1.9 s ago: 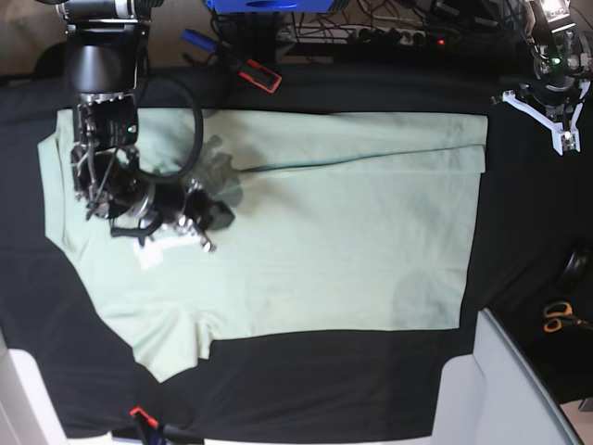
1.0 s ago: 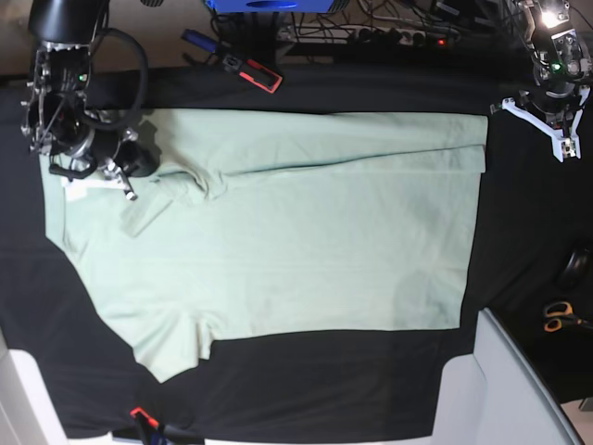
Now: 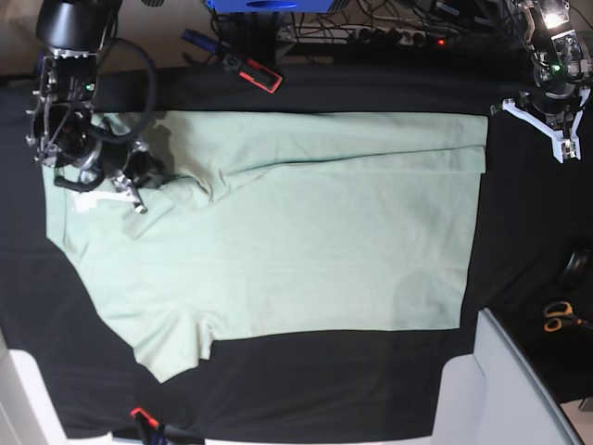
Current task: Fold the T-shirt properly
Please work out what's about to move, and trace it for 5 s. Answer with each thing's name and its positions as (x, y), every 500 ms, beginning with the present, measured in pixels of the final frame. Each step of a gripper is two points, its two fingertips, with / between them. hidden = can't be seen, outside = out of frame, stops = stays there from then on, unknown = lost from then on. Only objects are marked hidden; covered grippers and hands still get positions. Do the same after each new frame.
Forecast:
robot's left gripper: (535, 123)/(535, 123) (535, 120)/(535, 120) (532, 121)/(531, 121) (500, 128)/(480, 136) (474, 133)/(457, 143) (475, 130)/(458, 141) (489, 132)/(473, 145) (485, 145)/(470, 159) (468, 150)/(452, 162) (480, 146)/(464, 158) (478, 145)/(461, 157)
robot's right gripper: (166, 180)/(166, 179) (179, 194)/(179, 194) (184, 246)/(184, 246) (164, 223)/(164, 223) (165, 211)/(165, 211) stops

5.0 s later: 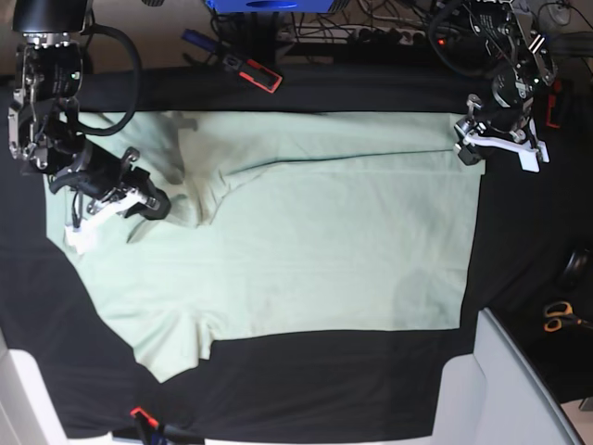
robot's left gripper: (478, 145)/(461, 157) (489, 138)/(474, 151) (478, 145)/(462, 158) (471, 156)/(463, 162) (461, 158)/(460, 159) (463, 185)/(462, 186) (456, 181)/(449, 188) (476, 182)/(462, 201) (534, 155)/(515, 170) (547, 138)/(524, 148) (512, 194)/(487, 201)
robot's right gripper: (166, 210)/(166, 210) (167, 210)/(166, 210) (167, 210)/(167, 210) (167, 210)/(166, 210) (167, 197)/(167, 197) (177, 193)/(176, 193) (181, 191)/(181, 191) (181, 191)/(181, 191) (139, 199)/(139, 199) (73, 180)/(72, 179) (40, 269)/(40, 268)

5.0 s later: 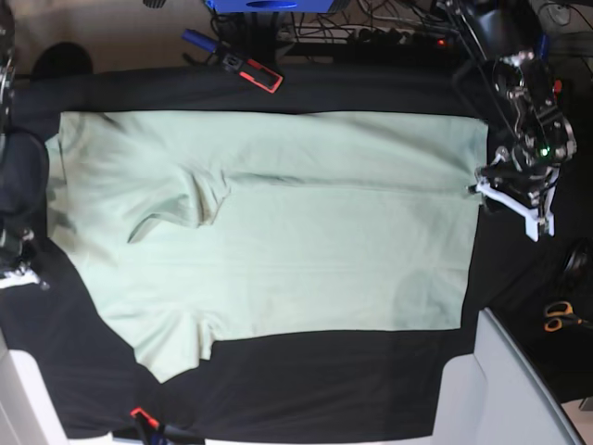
robot's left gripper: (512, 194)/(487, 201) (473, 261)/(448, 266) (496, 259)/(461, 272) (505, 268)/(463, 283) (497, 254)/(455, 269) (496, 252)/(455, 267) (486, 258)/(443, 273) (477, 262)/(435, 280) (473, 261)/(431, 277) (463, 262)/(441, 270) (451, 265)/(449, 266)
robot's right gripper: (40, 269)/(40, 268) (55, 272)/(48, 266) (76, 280)/(54, 261) (87, 290)/(63, 271) (88, 283)/(65, 262) (97, 275)/(87, 267) (94, 268)/(93, 267) (93, 268)/(92, 267) (91, 267)/(91, 267) (88, 264)/(88, 263) (88, 262)/(87, 261)

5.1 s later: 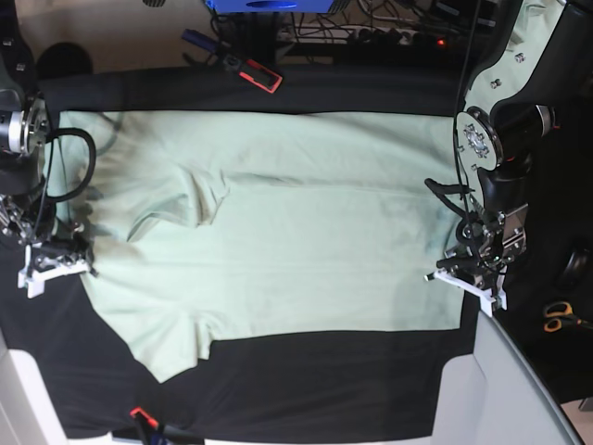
light green T-shirt: (260, 226) (260, 224) (258, 218) (258, 210) (257, 203) stops
robot's left gripper: (450, 265)/(449, 266) (457, 254)/(455, 255) (474, 241)/(473, 241) (478, 236)/(476, 237) (469, 205)/(468, 205) (526, 231)/(499, 235) (551, 211)/(526, 217) (560, 207)/(536, 212) (559, 208)/(534, 213) (540, 225)/(511, 234) (503, 240)/(468, 255)
robot's right gripper: (88, 262)/(88, 261) (90, 263)/(89, 263) (90, 273)/(89, 273) (72, 262)/(71, 261) (78, 240)/(78, 239) (68, 292)/(49, 278) (105, 290)/(82, 272) (111, 286)/(92, 271) (113, 287)/(97, 273) (106, 280)/(105, 279) (105, 279)/(104, 278)

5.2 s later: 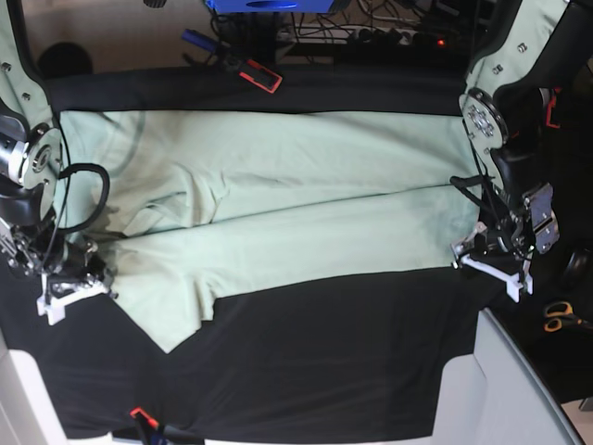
light green T-shirt: (257, 202) (257, 202) (257, 202) (257, 204) (261, 215) (262, 220) (262, 218) (260, 213) (258, 207) (258, 197) (258, 192)
robot's left gripper: (492, 241)/(458, 257) (477, 254)/(442, 266) (455, 260)/(449, 262) (462, 261)/(460, 262) (474, 311)/(472, 312) (476, 325)/(474, 325) (477, 327)/(475, 328) (477, 315)/(475, 315) (476, 275)/(474, 275) (465, 223)/(463, 223) (468, 223)/(465, 224)
robot's right gripper: (110, 282)/(109, 282) (110, 283)/(109, 282) (110, 283)/(109, 282) (96, 301)/(95, 300) (98, 299)/(97, 298) (87, 309)/(86, 308) (82, 319)/(80, 318) (87, 313)/(86, 312) (89, 290)/(88, 290) (88, 268)/(87, 267) (93, 244)/(80, 240)

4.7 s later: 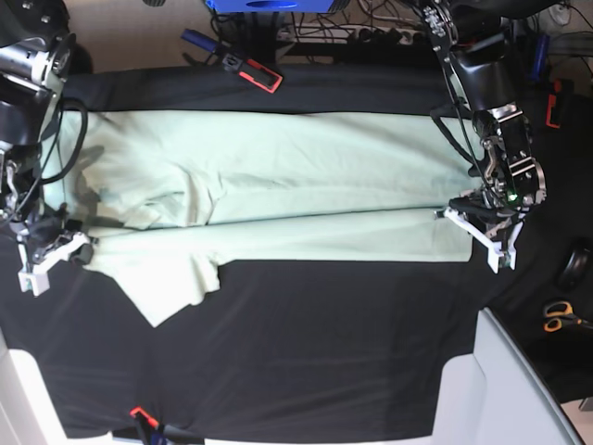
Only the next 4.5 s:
robot's left gripper: (470, 220)/(468, 220) (485, 228)/(458, 231) (546, 228)/(514, 234) outside/(574, 172) (591, 166)/(562, 171) outside/(563, 172) outside/(563, 172) outside/(564, 171) outside/(563, 173) (580, 150)/(550, 154)
robot's right gripper: (90, 258)/(89, 258) (86, 251)/(65, 245) (127, 302)/(105, 300) (140, 292)/(106, 284) (166, 293)/(131, 285) (136, 296)/(99, 291) (144, 284)/(106, 279) (152, 284)/(134, 281) (147, 276)/(146, 276) (150, 275)/(149, 275)

